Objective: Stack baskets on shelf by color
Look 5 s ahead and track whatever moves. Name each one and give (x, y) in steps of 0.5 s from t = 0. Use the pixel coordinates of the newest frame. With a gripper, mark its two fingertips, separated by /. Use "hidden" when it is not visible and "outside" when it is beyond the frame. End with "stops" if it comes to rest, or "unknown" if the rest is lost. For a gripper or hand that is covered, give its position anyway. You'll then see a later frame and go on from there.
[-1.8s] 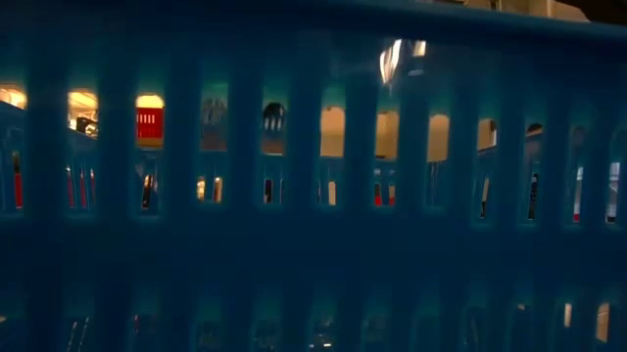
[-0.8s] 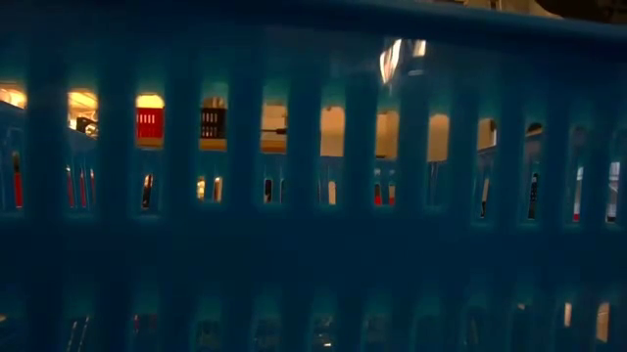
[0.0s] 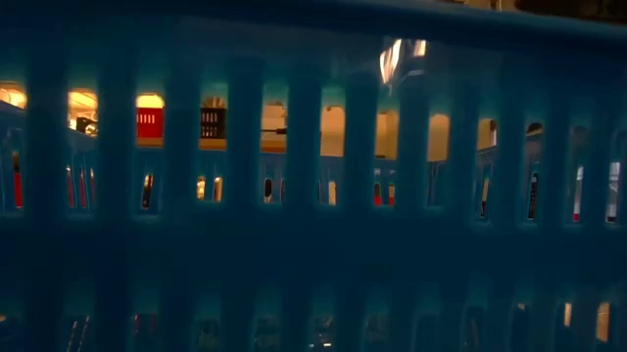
blue slotted basket: hidden (296, 113) (289, 117) (281, 120) (275, 122) stops
robot gripper: outside (299, 102)/(306, 100) (292, 105)/(299, 103) (285, 109)/(292, 106) (278, 110)/(285, 107) (277, 110)/(284, 107) (277, 110)/(284, 107) (274, 109)/(285, 107) (270, 109)/(286, 108) outside outside

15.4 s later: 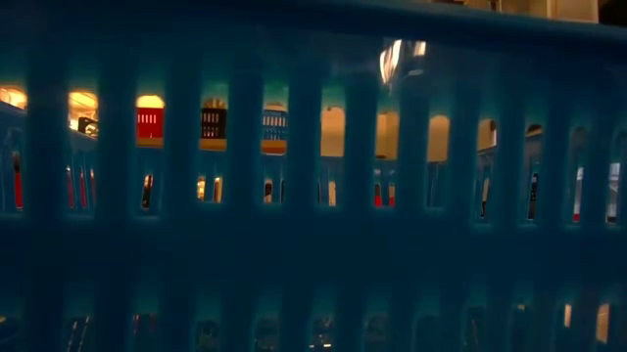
black slotted basket: hidden hidden hidden hidden hidden (214, 105) (212, 105) (211, 105) (204, 114) stops

